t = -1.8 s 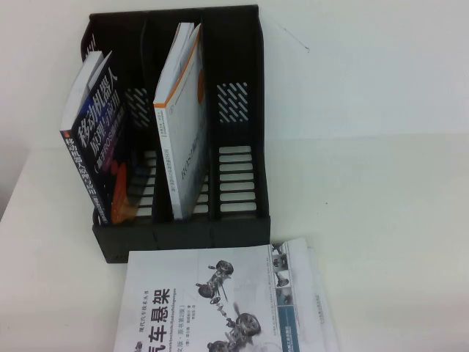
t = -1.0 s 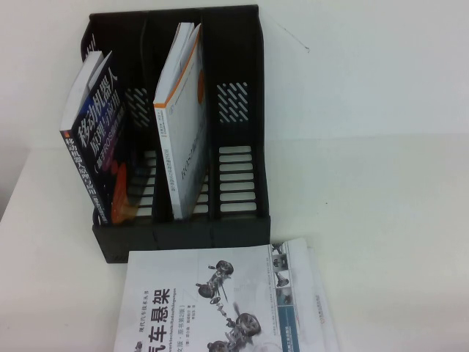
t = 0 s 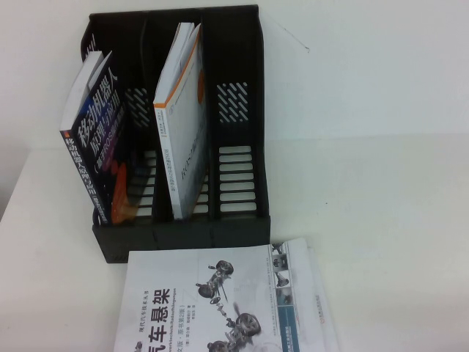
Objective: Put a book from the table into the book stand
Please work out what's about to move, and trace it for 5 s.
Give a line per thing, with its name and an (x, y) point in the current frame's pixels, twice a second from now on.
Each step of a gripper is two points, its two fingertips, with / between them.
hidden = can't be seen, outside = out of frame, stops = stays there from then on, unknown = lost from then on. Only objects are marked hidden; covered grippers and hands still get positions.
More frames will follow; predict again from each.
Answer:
white car suspension book: (218, 312) (218, 312) (218, 312) (218, 312) (218, 312) (218, 312) (218, 312) (218, 312) (218, 312) (213, 313) (194, 312)
robot's left gripper: outside outside outside outside outside outside (1, 236)/(1, 236) (60, 271)/(60, 271) (60, 274)/(60, 274) (70, 282)/(70, 282) (81, 283)/(81, 283)
robot's right gripper: outside outside outside outside outside outside outside (426, 285)/(427, 285) (327, 296)/(327, 296) (314, 307)/(314, 307) (293, 299)/(293, 299)

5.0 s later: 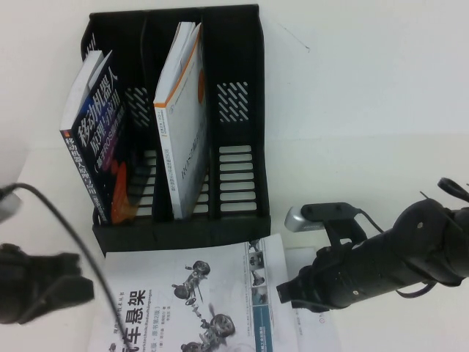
white car suspension book: (194, 312) (197, 312) (199, 312) (201, 313) (202, 313) (200, 313) (199, 313) (168, 284) (121, 167) (97, 35) (159, 59)
robot's left gripper: (81, 283)/(81, 283) (73, 283)/(75, 282) (83, 308)/(98, 286) (104, 325)/(115, 302) (105, 320)/(115, 297) (118, 324)/(128, 302) (121, 320)/(126, 311) (95, 269)/(100, 263) (30, 134)/(36, 128) outside outside
robot's right gripper: (293, 299)/(293, 299) (294, 295)/(294, 295) (304, 305)/(304, 305) (283, 302)/(283, 302) (285, 320)/(285, 320) (280, 326)/(280, 325) (280, 315)/(281, 315) (294, 256)/(294, 256) (295, 252)/(296, 252) (291, 273)/(291, 273) (329, 267)/(329, 267)

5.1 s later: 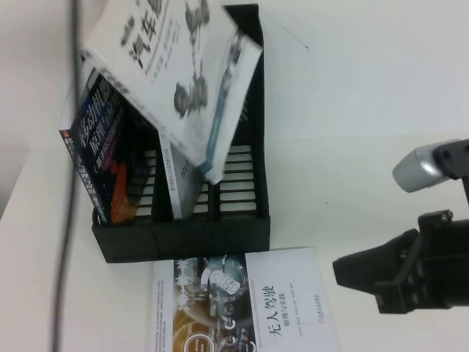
white car suspension book: (176, 72) (192, 100) (205, 118) (213, 120) (220, 122) stops
robot's left gripper: outside (161, 25)/(171, 20) (167, 43)/(176, 39) (142, 14)/(176, 1) outside (72, 133)/(72, 133) (76, 163)/(76, 163) (74, 172)/(74, 172) outside outside outside
robot's right gripper: (336, 271)/(336, 271) (342, 280)/(342, 280) (343, 281)/(344, 281) (367, 272)/(367, 272) outside outside outside stops

